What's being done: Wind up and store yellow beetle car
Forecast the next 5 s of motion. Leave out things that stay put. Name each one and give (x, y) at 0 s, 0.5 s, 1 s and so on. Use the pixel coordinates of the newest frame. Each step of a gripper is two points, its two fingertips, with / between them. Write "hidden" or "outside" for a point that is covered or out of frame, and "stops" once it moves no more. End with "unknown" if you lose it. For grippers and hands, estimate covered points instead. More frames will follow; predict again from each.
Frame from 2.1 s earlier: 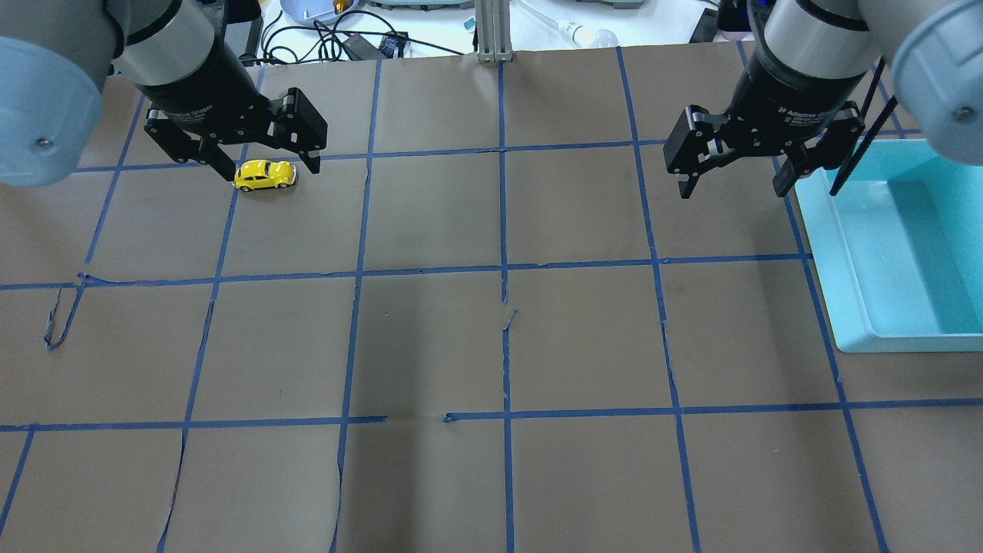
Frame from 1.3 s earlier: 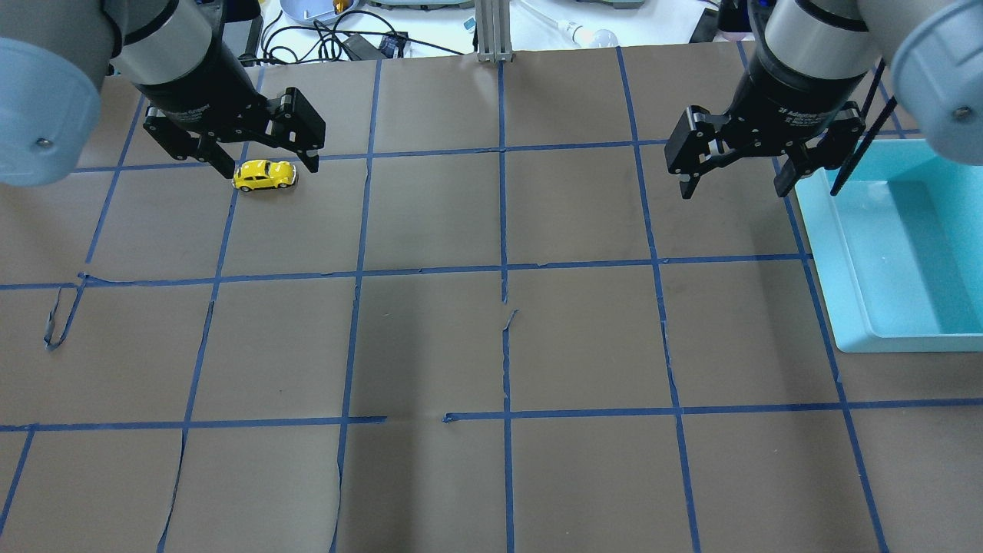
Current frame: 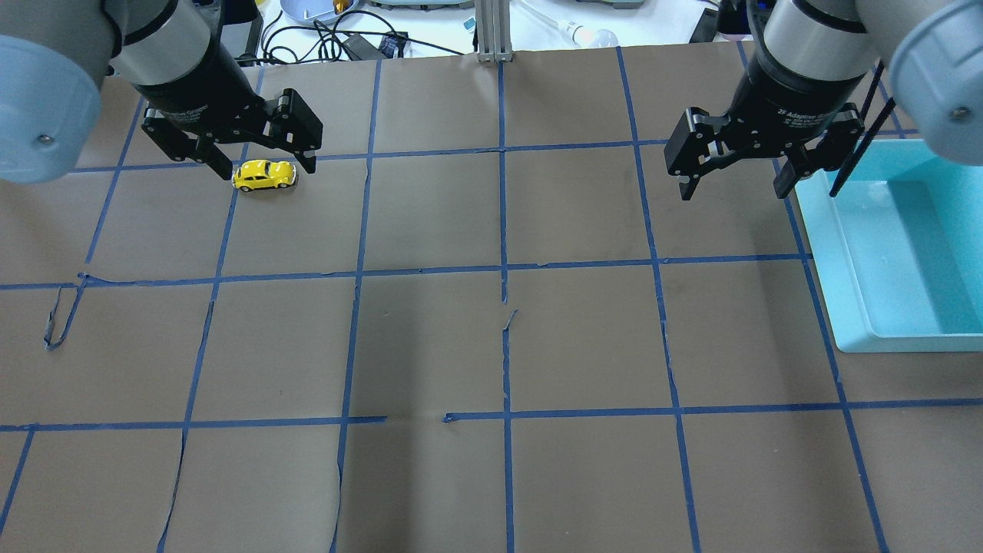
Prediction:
robot's left gripper: (234, 174)/(309, 167) (234, 173)/(309, 166) (234, 173)/(309, 166) (237, 169)/(310, 169) (250, 161)/(309, 184) (242, 155)/(275, 191) (248, 127)/(265, 164) (246, 100)/(250, 138) (258, 114)/(251, 151) (255, 146)/(243, 181) (255, 142)/(246, 178)

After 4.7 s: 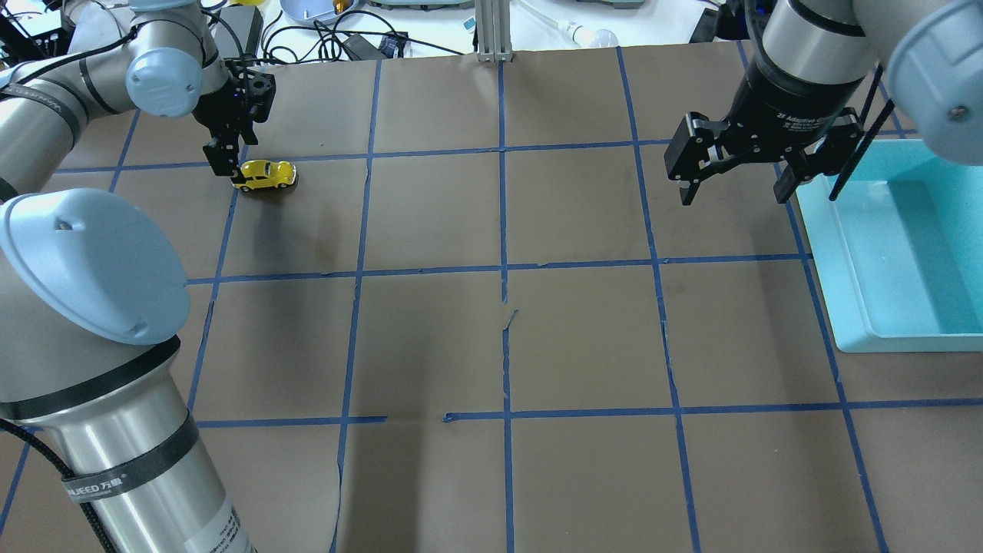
yellow beetle toy car: (264, 175) (264, 175) (264, 175) (264, 175) (264, 176) (263, 176) (261, 177) (252, 178) (242, 179) (233, 180) (226, 180)
robot's left gripper: (251, 146)/(241, 181) (261, 143)/(254, 180) (266, 151)/(259, 187) (266, 161)/(262, 185) (266, 165)/(263, 183) (267, 166)/(263, 184) (265, 168)/(262, 186) (258, 169)/(254, 187) (246, 169)/(242, 187) (236, 170)/(231, 188) (228, 170)/(223, 189)

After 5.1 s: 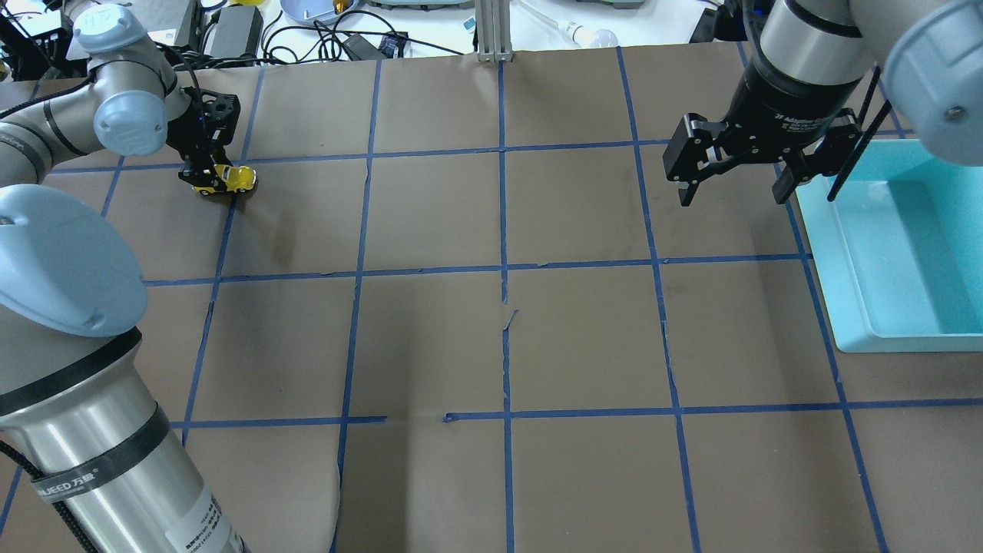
yellow beetle toy car: (224, 180) (216, 181) (209, 183) (207, 183) (224, 182) (314, 174) (444, 164) (557, 156) (614, 151) stops
robot's left gripper: (227, 171)/(222, 189) (218, 172)/(214, 190) (212, 173)/(207, 191) (211, 174)/(206, 192) (210, 164)/(202, 197) (208, 159)/(198, 197) (208, 156)/(200, 195) (205, 150)/(213, 187) (216, 168)/(253, 198) (237, 178)/(299, 195) (226, 190)/(299, 195)
robot's right gripper: (687, 199)/(773, 197) (687, 199)/(773, 197) (686, 200)/(772, 198) (686, 200)/(772, 198) (687, 203)/(772, 202) (686, 204)/(772, 203) (686, 204)/(771, 203) (685, 204)/(771, 202) (688, 199)/(773, 198) (685, 181)/(769, 176) (655, 164)/(721, 141)

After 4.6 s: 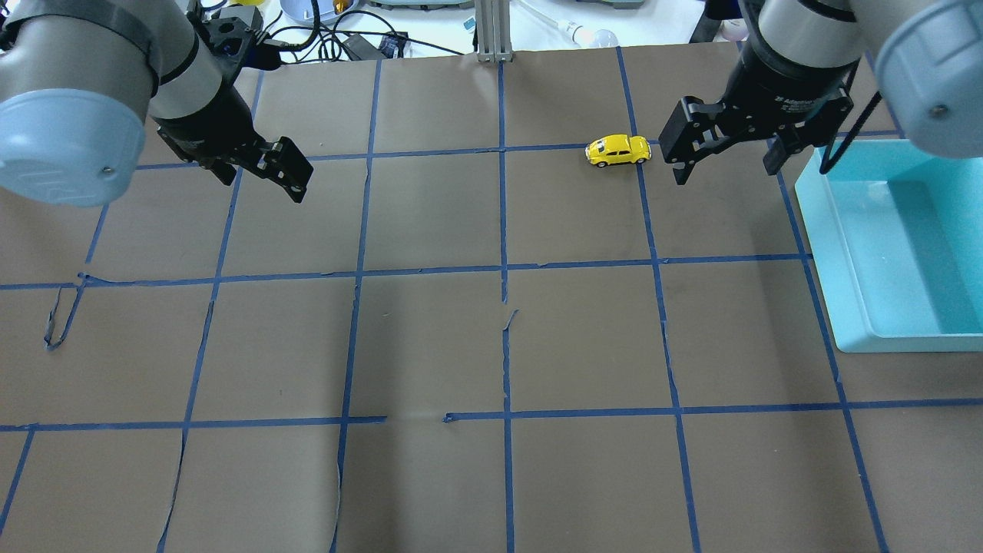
yellow beetle toy car: (617, 151) (617, 151) (617, 151) (617, 151) (617, 151) (617, 151) (617, 151) (617, 152) (622, 148) (667, 141) (770, 139)
robot's right gripper: (681, 176)/(762, 167) (650, 164)/(712, 138) (632, 169)/(674, 132) (625, 156)/(647, 113) (623, 156)/(631, 112) (619, 164)/(623, 121) (616, 169)/(620, 127) (615, 172)/(619, 134) (617, 160)/(620, 139) (646, 146)/(649, 123) (755, 145)/(757, 122)

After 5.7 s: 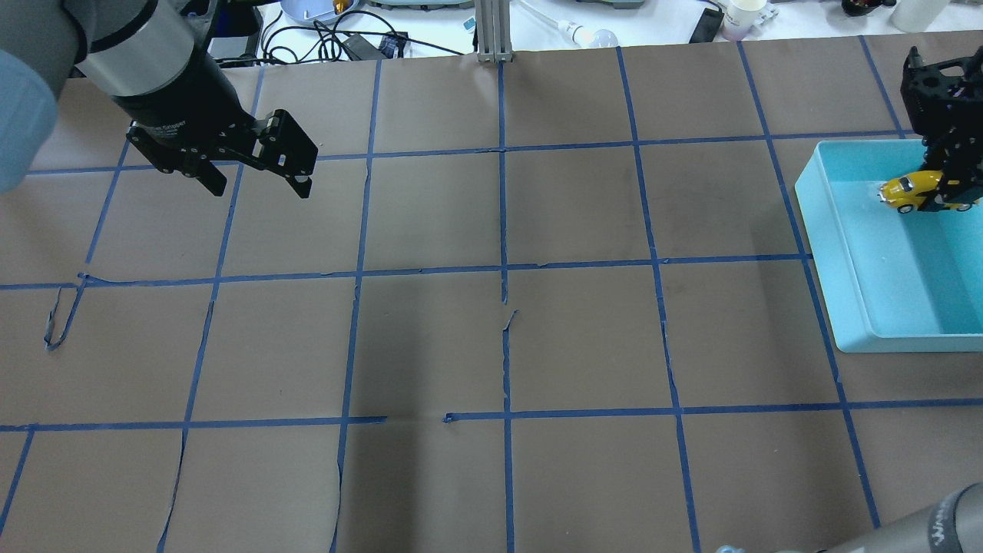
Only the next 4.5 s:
yellow beetle toy car: (926, 192) (921, 215) (903, 237) (897, 247) (890, 258) stops
robot's right gripper: (926, 206)/(919, 182) (928, 233)/(920, 209) (909, 250)/(901, 226) (903, 255)/(896, 232) (921, 254)/(906, 207) (955, 220)/(954, 165) (897, 205)/(945, 165) (786, 203)/(861, 188) (688, 230)/(769, 216) (684, 236)/(769, 220)

